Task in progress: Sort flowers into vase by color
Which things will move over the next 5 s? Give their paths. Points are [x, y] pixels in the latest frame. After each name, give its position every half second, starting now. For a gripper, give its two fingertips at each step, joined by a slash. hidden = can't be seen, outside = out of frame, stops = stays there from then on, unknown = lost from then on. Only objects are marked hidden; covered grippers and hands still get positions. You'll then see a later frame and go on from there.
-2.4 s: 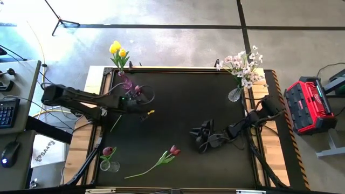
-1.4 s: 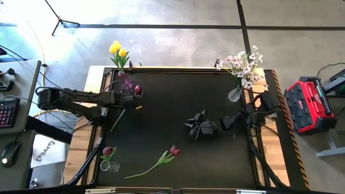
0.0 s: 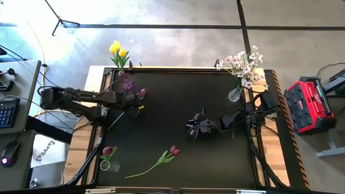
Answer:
dark red tulip with straight stem: [127, 109] [133, 115] [138, 120] [127, 126] [109, 144] [104, 152] [101, 156] [110, 154] stops
dark red tulip with short leaves: [108, 155] [108, 155] [108, 155] [103, 159] [99, 169] [101, 172] [106, 172] stops
left gripper: [130, 106]/[132, 108] [133, 114]/[134, 116] [136, 122]/[136, 124] [125, 128]/[125, 130] [108, 146]/[107, 148] [103, 153]/[101, 155] [101, 156]/[99, 158] [109, 149]/[106, 157] [112, 122]/[109, 134] [117, 104]/[118, 113] [134, 122]/[132, 133]
right gripper: [185, 125]/[188, 121] [185, 125]/[188, 121] [185, 125]/[188, 121] [184, 125]/[187, 121] [182, 126]/[184, 121] [181, 126]/[183, 121] [180, 126]/[183, 122] [179, 129]/[182, 125] [175, 134]/[177, 129] [178, 134]/[181, 129] [180, 133]/[182, 128]

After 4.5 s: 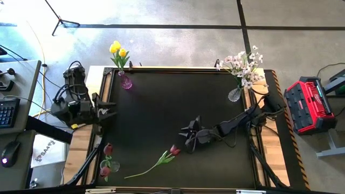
left gripper: [117, 104]/[118, 113] [134, 122]/[132, 133] [144, 122]/[142, 131] [153, 121]/[152, 130] [148, 121]/[148, 129] [148, 118]/[149, 127] [147, 119]/[147, 128] [150, 130]/[149, 139] [153, 138]/[152, 147] [152, 140]/[151, 149] [151, 141]/[151, 150]
right gripper: [178, 134]/[181, 129] [180, 133]/[182, 128] [177, 138]/[179, 133] [175, 144]/[176, 138] [168, 151]/[169, 144] [170, 151]/[172, 143] [164, 146]/[165, 139] [165, 151]/[164, 143] [168, 155]/[166, 148] [168, 155]/[166, 150] [168, 154]/[167, 151]

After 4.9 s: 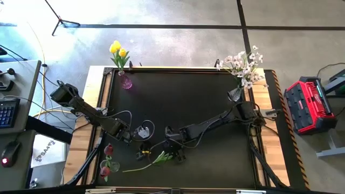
red tulip with curved leafy stem: [157, 160] [157, 153] [157, 146] [157, 140] [161, 142] [161, 142] [161, 142] [157, 139] [155, 124] [134, 126] [121, 129]
left gripper: [151, 141]/[151, 151] [151, 139]/[151, 149] [151, 137]/[150, 147] [150, 135]/[150, 144] [150, 136]/[149, 145] [150, 137]/[149, 143] [153, 140]/[152, 142] [153, 136]/[153, 138] [151, 123]/[151, 126] [129, 125]/[129, 127] [116, 129]/[115, 131]
right gripper: [168, 155]/[167, 152] [168, 150]/[167, 147] [168, 145]/[167, 143] [168, 141]/[168, 138] [174, 143]/[173, 141] [174, 141]/[174, 138] [174, 141]/[173, 138] [170, 138]/[169, 133] [169, 121]/[166, 114] [171, 115]/[168, 109] [171, 112]/[169, 106]

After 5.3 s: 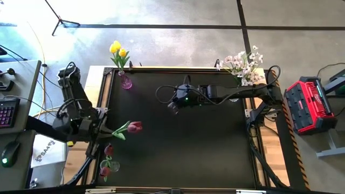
red tulip with curved leafy stem: [119, 131] [118, 130] [117, 128] [120, 124] [126, 118] [132, 115] [137, 116] [140, 118] [143, 118] [147, 119] [146, 120]
left gripper: [114, 133]/[114, 135] [114, 130]/[113, 133] [113, 128]/[112, 131] [116, 125]/[116, 127] [122, 121]/[122, 123] [129, 117]/[129, 121] [134, 118]/[134, 121] [137, 119]/[137, 124] [138, 116]/[139, 122] [141, 114]/[142, 121] [146, 115]/[147, 121]
right gripper: [170, 112]/[168, 106] [163, 114]/[162, 109] [156, 116]/[157, 112] [151, 116]/[153, 111] [148, 114]/[149, 106] [143, 114]/[144, 106] [142, 114]/[142, 108] [143, 114]/[143, 111] [145, 115]/[145, 113] [147, 117]/[147, 115] [146, 118]/[146, 115]

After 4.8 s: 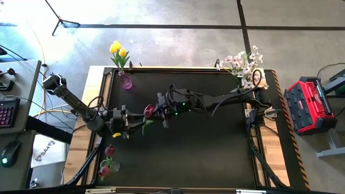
red tulip with curved leafy stem: [147, 120] [142, 119] [128, 112] [117, 112] [113, 120] [111, 134] [99, 142] [94, 139] [90, 145] [87, 143] [92, 148]
left gripper: [145, 115]/[146, 123] [143, 114]/[144, 117] [128, 108]/[128, 110] [118, 107]/[118, 110] [114, 117]/[113, 119] [111, 130]/[110, 132] [98, 138]/[96, 140] [93, 135]/[91, 137] [87, 141]/[85, 143] [85, 139]/[82, 141] [90, 145]/[88, 146]
right gripper: [147, 117]/[146, 115] [147, 115]/[147, 112] [149, 106]/[152, 101] [147, 104]/[150, 99] [145, 107]/[147, 102] [144, 109]/[146, 104] [144, 107]/[146, 102] [144, 102]/[147, 99] [145, 98]/[148, 96] [145, 99]/[149, 97] [146, 102]/[150, 99]

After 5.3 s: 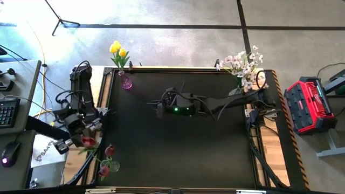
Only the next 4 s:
red tulip with curved leafy stem: [93, 149] [103, 156] [110, 162] stops
left gripper: [91, 146]/[88, 148] [98, 151]/[93, 155] [105, 152]/[98, 158] [115, 139]/[111, 144] [125, 125]/[123, 129] [135, 114]/[135, 117] [144, 105]/[144, 107] [153, 96]/[153, 98] [156, 102]/[156, 104]
right gripper: [146, 103]/[150, 101] [146, 105]/[151, 102] [150, 106]/[154, 104] [168, 109]/[170, 107] [185, 112]/[187, 110] [199, 112]/[199, 110] [207, 108]/[207, 106] [215, 104]/[215, 102] [216, 105]/[217, 103]

